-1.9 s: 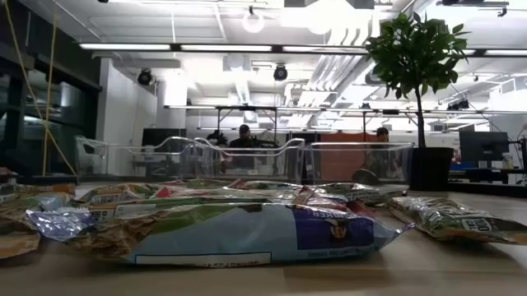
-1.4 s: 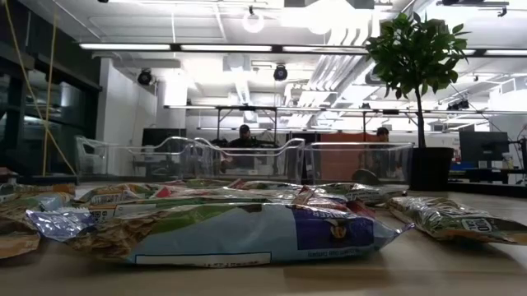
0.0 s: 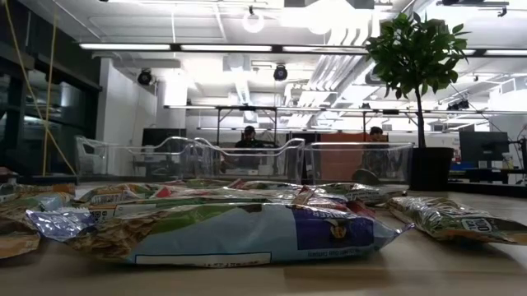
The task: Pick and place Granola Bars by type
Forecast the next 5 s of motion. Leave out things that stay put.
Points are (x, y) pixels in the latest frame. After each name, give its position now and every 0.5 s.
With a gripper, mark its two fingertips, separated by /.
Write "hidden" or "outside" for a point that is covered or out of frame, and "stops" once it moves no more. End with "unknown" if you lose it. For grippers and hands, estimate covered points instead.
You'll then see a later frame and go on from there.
robot's left gripper: outside outside outside outside outside outside outside stops
robot's right gripper: outside outside outside (362, 7)/(362, 7) (341, 81)/(346, 93) (337, 130)/(350, 140) (355, 174)/(376, 179) (345, 175)/(361, 180) (350, 191)/(363, 195) (358, 211)/(368, 211) (365, 213)/(370, 212)

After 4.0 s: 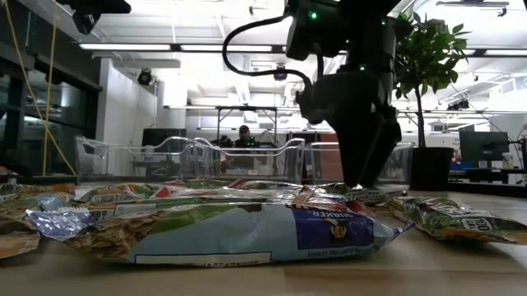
green granola bar: (359, 194) (358, 194) (358, 193) (347, 162) (330, 111) (332, 107) (340, 133) (339, 178) stops
robot's right gripper: (350, 191)/(363, 195) (358, 211)/(368, 211) (365, 213)/(370, 212) (366, 193)/(370, 194) (313, 112)/(319, 115) (335, 113)/(341, 114) (340, 146)/(345, 147) (336, 146)/(347, 147) (302, 74)/(312, 84) (357, 62)/(374, 78) (422, 117)/(457, 135)

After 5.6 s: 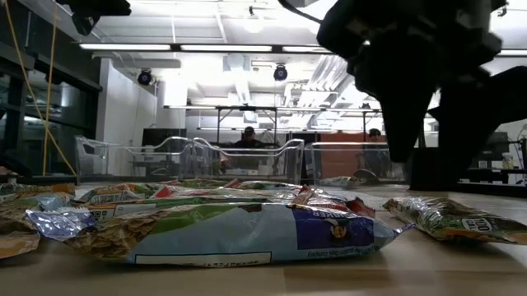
green granola bar: (455, 220) (455, 220) (457, 219) (443, 188) (408, 158) (369, 139) (348, 144) (356, 183) stops
robot's right gripper: (399, 168)/(443, 185) (404, 208)/(450, 221) (417, 235)/(455, 243) (422, 214)/(437, 217) (351, 122)/(360, 125) (338, 116)/(343, 117) (343, 131)/(348, 132) (318, 115)/(330, 121) (263, 45)/(272, 60) (252, 16)/(259, 44) (222, 62)/(225, 84)

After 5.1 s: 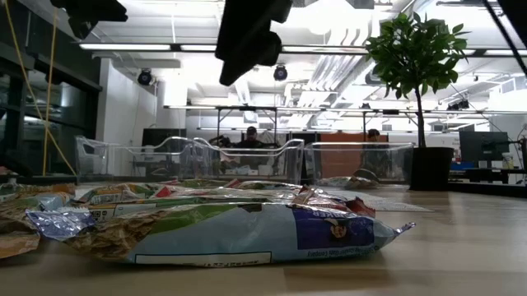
green granola bar: (175, 210) (175, 210) (175, 210) (175, 210) (175, 210) (175, 210) (175, 210) (172, 209) (165, 207) (180, 185) (230, 135)
robot's right gripper: (223, 60)/(227, 81) (210, 76)/(217, 87) (185, 98)/(195, 107) (186, 85)/(198, 102) (223, 60)/(230, 87) (221, 118)/(235, 148) (214, 134)/(227, 155) (194, 195)/(214, 206) (194, 261)/(216, 259) (166, 213)/(175, 216) (157, 68)/(164, 73)

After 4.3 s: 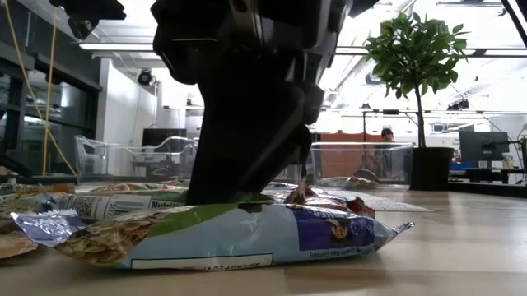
green granola bar: (161, 206) (210, 155) (259, 104) (315, 88) (353, 121) (351, 153) (349, 177) stops
robot's right gripper: (192, 246)/(205, 247) (136, 110)/(146, 118) (228, 66)/(233, 68) (327, 86)/(331, 85) (352, 137)/(356, 137) (343, 138)/(350, 138) (289, 91)/(295, 98) (235, 8)/(240, 27) (162, 35)/(168, 50) (160, 100)/(159, 113) (192, 180)/(190, 181)

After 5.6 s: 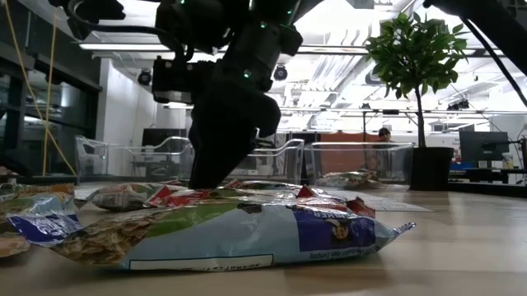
green granola bar: (142, 197) (141, 189) (186, 91) (291, 90) (331, 132) (345, 145) (346, 173) stops
robot's left gripper: (122, 8)/(120, 1) (122, 8)/(120, 1) (122, 8)/(120, 1) (122, 9)/(120, 2) (122, 9)/(120, 2) (122, 9)/(120, 2) (122, 9)/(121, 2) (122, 9)/(120, 2) (110, 19)/(109, 11) (99, 32)/(98, 24) (85, 54)/(87, 47)
robot's right gripper: (192, 208)/(191, 204) (185, 197)/(187, 196) (207, 98)/(213, 99) (298, 95)/(303, 93) (340, 132)/(345, 130) (347, 139)/(353, 138) (322, 117)/(332, 120) (228, 29)/(235, 44) outside/(248, 13) outside outside

